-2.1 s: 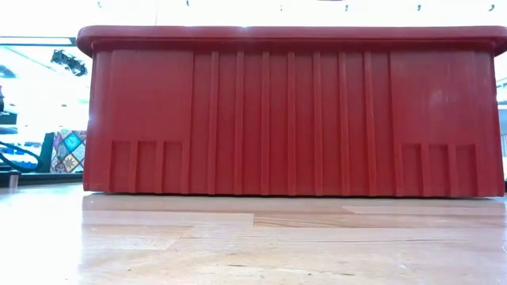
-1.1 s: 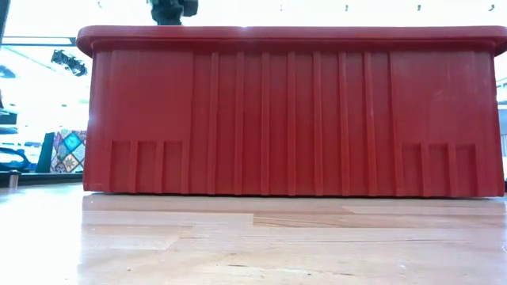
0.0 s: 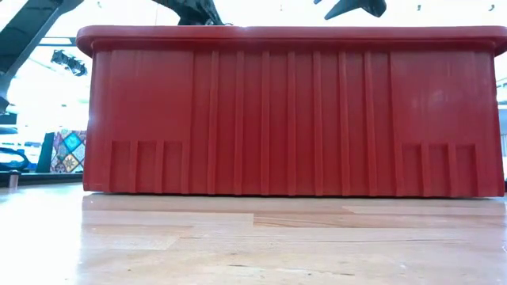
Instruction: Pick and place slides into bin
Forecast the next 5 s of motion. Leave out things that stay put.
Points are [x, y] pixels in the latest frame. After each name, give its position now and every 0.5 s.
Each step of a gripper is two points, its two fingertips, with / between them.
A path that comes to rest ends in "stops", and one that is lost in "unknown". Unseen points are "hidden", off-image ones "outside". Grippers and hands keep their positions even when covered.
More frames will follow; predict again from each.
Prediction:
left gripper: [231, 108]/[219, 108] [229, 122]/[216, 122] [231, 131]/[210, 131] [234, 127]/[205, 127] [234, 124]/[204, 124] [232, 126]/[202, 126] [230, 129]/[200, 129] [236, 107]/[206, 107] outside outside outside
right gripper: [326, 18]/[314, 2] [326, 17]/[315, 1] [325, 14]/[315, 0] [324, 11]/[314, 0] [324, 9]/[314, 0] [324, 8]/[314, 0] [324, 6]/[314, 0] [326, 1]/[315, 0] outside outside outside

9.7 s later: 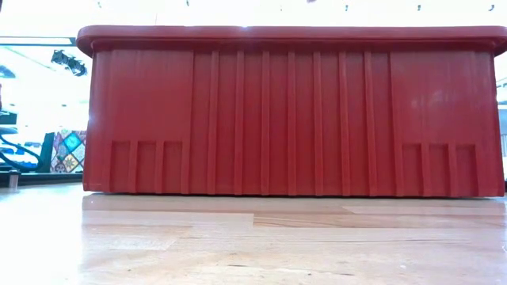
right gripper: outside outside outside outside outside outside outside outside [257, 76]/[269, 76] [246, 94]/[257, 94] [238, 113]/[249, 113]

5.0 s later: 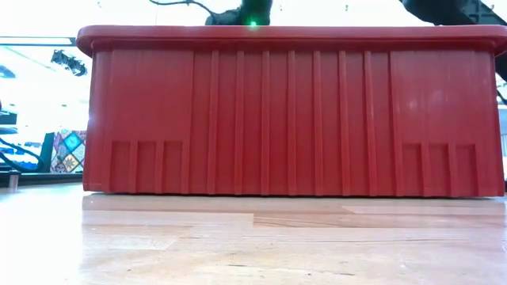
right gripper: [238, 113]/[249, 113] [230, 105]/[241, 106] [219, 110]/[232, 112] [207, 117]/[227, 121] [201, 109]/[229, 115] [221, 43]/[237, 54] outside outside outside outside [391, 2]/[398, 3]

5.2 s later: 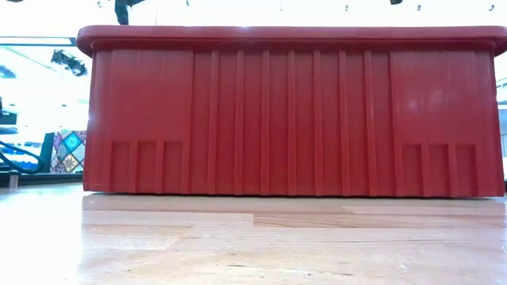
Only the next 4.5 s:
left gripper: [147, 0]/[126, 28] [142, 16]/[132, 42] [115, 2]/[117, 52] [113, 5]/[116, 46] [113, 16]/[120, 26] stops
right gripper: [391, 2]/[398, 3] [419, 9]/[424, 16] [431, 25]/[440, 33] [420, 3]/[423, 46] [412, 15]/[417, 27] stops

